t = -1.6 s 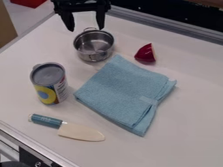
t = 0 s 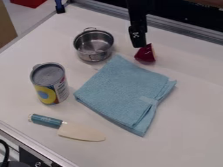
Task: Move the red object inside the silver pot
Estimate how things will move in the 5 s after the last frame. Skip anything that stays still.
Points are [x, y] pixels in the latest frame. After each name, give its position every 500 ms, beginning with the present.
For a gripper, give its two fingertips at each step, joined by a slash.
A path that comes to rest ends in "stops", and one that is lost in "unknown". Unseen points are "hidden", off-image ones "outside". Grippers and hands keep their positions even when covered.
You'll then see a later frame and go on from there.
red toy sweet potato half: [146, 54] [146, 54] [146, 54] [146, 54] [145, 53] [137, 46] [130, 38] [117, 31] [82, 23] [97, 43] [95, 45]
black robot gripper: [141, 32]/[140, 47] [153, 42]/[150, 57] [159, 48]/[156, 64] [156, 50]/[154, 64] [152, 51]/[152, 62] [143, 44]/[145, 55] [134, 37]/[138, 48] [119, 30]/[126, 41] [82, 21]/[92, 31] [91, 24]/[104, 33] [86, 24]/[100, 35]

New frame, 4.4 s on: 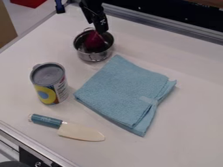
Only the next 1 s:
red toy sweet potato half: [94, 40] [97, 45] [93, 45]
black robot gripper: [90, 23]/[103, 33] [88, 24]/[101, 35] [95, 27]/[110, 41]

